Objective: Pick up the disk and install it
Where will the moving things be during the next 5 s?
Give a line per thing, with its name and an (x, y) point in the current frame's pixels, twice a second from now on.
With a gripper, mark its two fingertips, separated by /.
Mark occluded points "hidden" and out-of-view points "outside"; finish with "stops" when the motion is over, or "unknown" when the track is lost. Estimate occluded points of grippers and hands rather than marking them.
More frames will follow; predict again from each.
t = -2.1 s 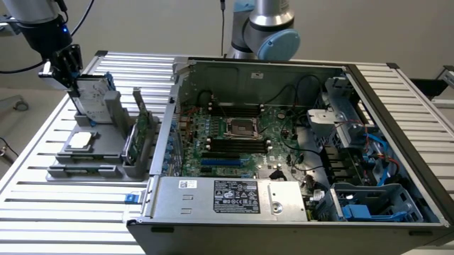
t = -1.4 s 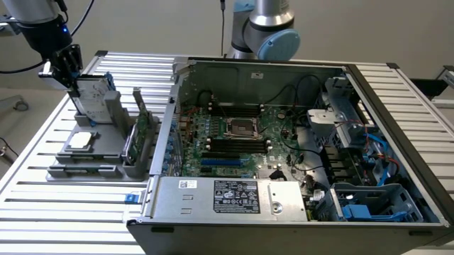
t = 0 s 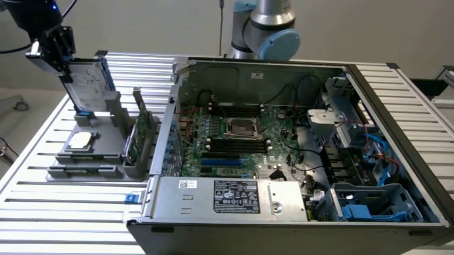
hard disk in blue caddy: (91, 86) (91, 78) (92, 70) (95, 61) (98, 52) (105, 42) (113, 33) (121, 25) (130, 20) (139, 16) (148, 12)
gripper: (73, 76)/(69, 82) (71, 68)/(67, 74) (73, 59)/(69, 65) (75, 50)/(71, 56) (78, 40)/(73, 46) (84, 30)/(80, 35) (91, 19)/(87, 24) (98, 8)/(94, 13) outside/(101, 1) outside outside

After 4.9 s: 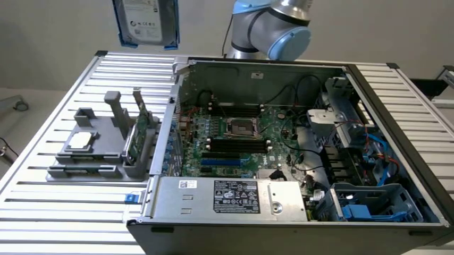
hard disk in blue caddy: (146, 12) (158, 10) (169, 7) (181, 5) (194, 4) (206, 3) (220, 4) (234, 5) (248, 6) (263, 7) (279, 9)

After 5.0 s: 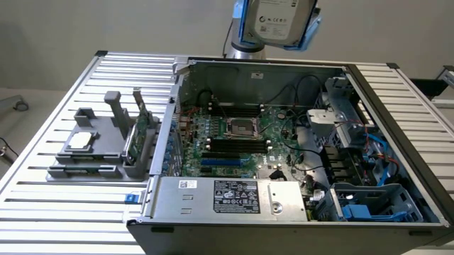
hard disk in blue caddy: (279, 9) (293, 11) (304, 11) (314, 11) (331, 9) (346, 11) (359, 15) (372, 21) (388, 24) (402, 28) (412, 35)
gripper: outside outside outside outside outside outside outside outside outside outside/(402, 1) (403, 3)/(414, 10)

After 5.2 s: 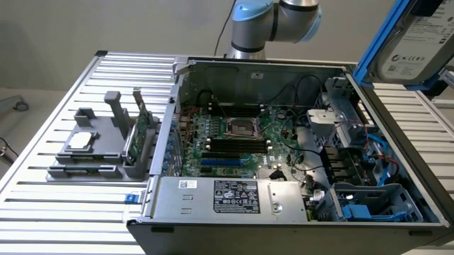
hard disk in blue caddy: (416, 38) (426, 52) (434, 68) (439, 87) (444, 106) (444, 124) (440, 139) (424, 142) (413, 144) (404, 145) (398, 146)
gripper: (406, 7)/(418, 15) (417, 19)/(430, 29) (424, 36)/(439, 47) (432, 54)/(447, 67) (440, 74)/outside (448, 95)/outside (441, 108)/outside (421, 116)/(436, 134) (405, 121)/(419, 139) (396, 122)/(409, 140) (392, 125)/(404, 141)

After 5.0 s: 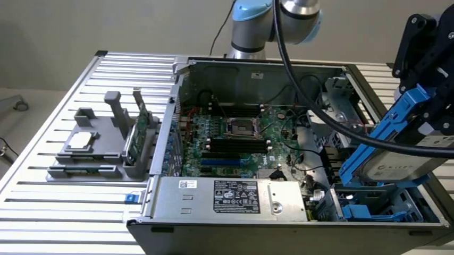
hard disk in blue caddy: (398, 146) (401, 151) (402, 154) (401, 156) (400, 158) (399, 159) (399, 160) (397, 162) (396, 164) stops
gripper: (392, 125)/(404, 141) (395, 130)/(406, 146) (394, 135)/(406, 151) (392, 139)/(402, 155) (392, 139)/(402, 155) (392, 139)/(402, 155) (391, 139)/(402, 155) (389, 143)/(399, 159) stops

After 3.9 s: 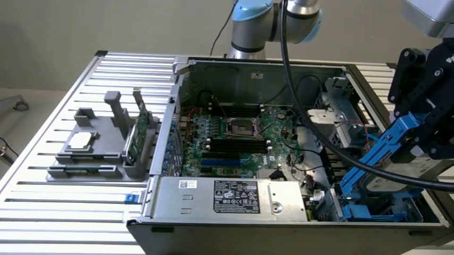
hard disk in blue caddy: (396, 164) (395, 164) (395, 165) (395, 166) (394, 166) (394, 166) (393, 166) (392, 167) (389, 169) (388, 170) (386, 171)
gripper: (389, 144)/(399, 160) (388, 144)/(398, 160) (388, 145)/(398, 161) (387, 146)/(397, 161) (387, 146)/(397, 162) (387, 147)/(397, 162) (386, 147)/(395, 163) (385, 147)/(395, 163) (381, 149)/(391, 164) (379, 150)/(388, 166) (378, 152)/(387, 168)

